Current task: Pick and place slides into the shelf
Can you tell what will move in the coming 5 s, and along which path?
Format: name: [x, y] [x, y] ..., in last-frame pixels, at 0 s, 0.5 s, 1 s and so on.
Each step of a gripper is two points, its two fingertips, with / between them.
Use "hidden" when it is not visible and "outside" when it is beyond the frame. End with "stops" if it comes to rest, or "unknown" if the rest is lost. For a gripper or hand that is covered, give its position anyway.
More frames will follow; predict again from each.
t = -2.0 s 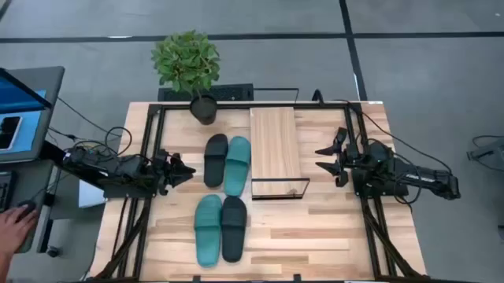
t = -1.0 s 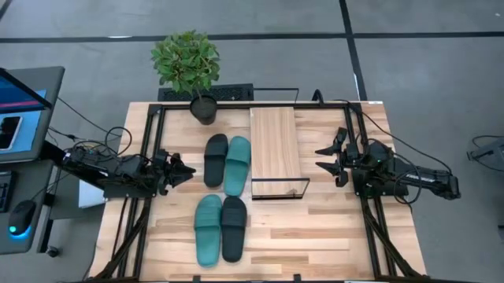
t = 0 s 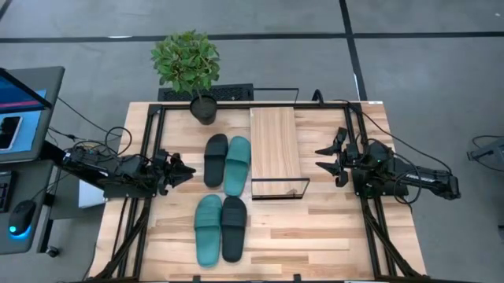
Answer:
robot's left gripper: [196, 171]/[194, 176] [194, 157]/[194, 161] [191, 149]/[192, 152] [164, 157]/[157, 163] [194, 176]/[190, 182] [188, 188]/[190, 193] [189, 196]/[190, 204] [198, 211]/[200, 219] [202, 219]/[204, 227] [206, 237]/[206, 245] [196, 259]/[193, 268]

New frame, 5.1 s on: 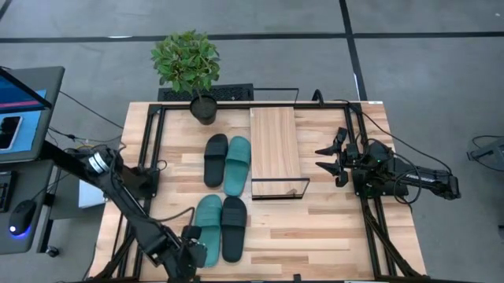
robot's left gripper: [197, 260]/[194, 269] [209, 254]/[208, 263] [215, 264]/[214, 273] [211, 267]/[211, 275] [206, 261]/[206, 269] [205, 262]/[205, 270] [207, 260]/[206, 268] [207, 260]/[207, 268] [209, 258]/[208, 267] [206, 262]/[205, 270] [206, 262]/[205, 270]

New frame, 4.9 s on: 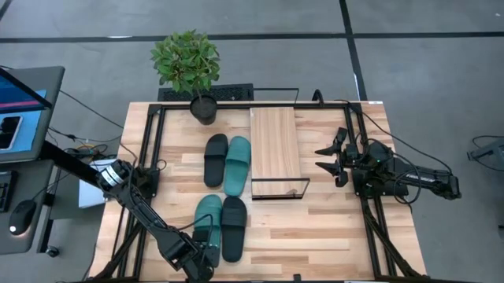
teal slide: [208, 230] [208, 230] [208, 230] [208, 230] [208, 230] [208, 230] [207, 232] [204, 239] [197, 233] [195, 233] [199, 237]
robot's left gripper: [206, 262]/[205, 270] [207, 264]/[205, 272] [207, 263]/[206, 271] [208, 262]/[207, 270] [209, 261]/[208, 269] [206, 267]/[206, 268] [206, 270]/[206, 270] [200, 281]/[200, 281] [195, 265]/[195, 265] [192, 259]/[192, 259] [192, 261]/[192, 261]

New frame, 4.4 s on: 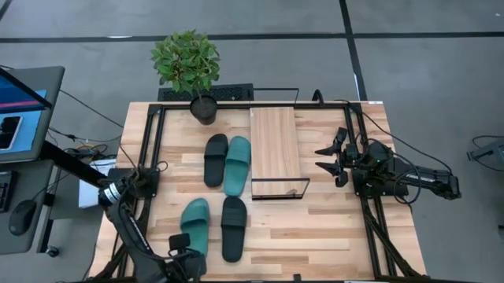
teal slide: [194, 232] [198, 236] [202, 240] [205, 243] [215, 238] [224, 234] [220, 257] [220, 261] [220, 264] stops
robot's left gripper: [192, 261]/[192, 261] [192, 261]/[192, 261] [198, 262]/[198, 262] [205, 263]/[205, 263] [215, 253]/[215, 253] [217, 238]/[217, 238] [213, 207]/[213, 207] [214, 209]/[214, 209] [201, 255]/[201, 256] [210, 270]/[210, 281] [213, 274]/outside

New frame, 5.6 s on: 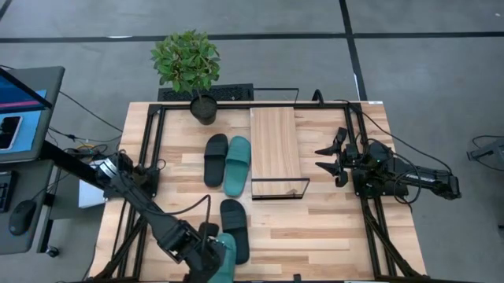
teal slide: [220, 266] [220, 266] [220, 266] [220, 266] [220, 266] [220, 266] [220, 266] [220, 265] [220, 264] [218, 237] [224, 200]
robot's left gripper: [213, 257]/[209, 267] [215, 251]/[211, 261] [221, 248]/[217, 257] [224, 248]/[220, 257] [225, 247]/[220, 255] [227, 249]/[222, 257] [227, 254]/[223, 262] [219, 263]/[219, 264] [214, 265]/[214, 265] [210, 235]/[210, 235] [209, 203]/[209, 203]

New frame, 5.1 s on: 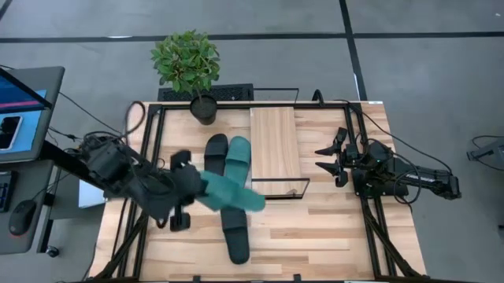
teal slide: [225, 193] [245, 149] [265, 133] [277, 149] [275, 164] [275, 172] [276, 174] stops
robot's left gripper: [210, 193]/[210, 193] [231, 149]/[231, 149] [254, 135]/[254, 135] [271, 146]/[271, 146] [269, 160]/[269, 160] [268, 170]/[268, 170] [267, 174]/[267, 174] [270, 169]/[270, 169] [269, 171]/[269, 171] [269, 170]/[269, 170] [269, 174]/[269, 174]

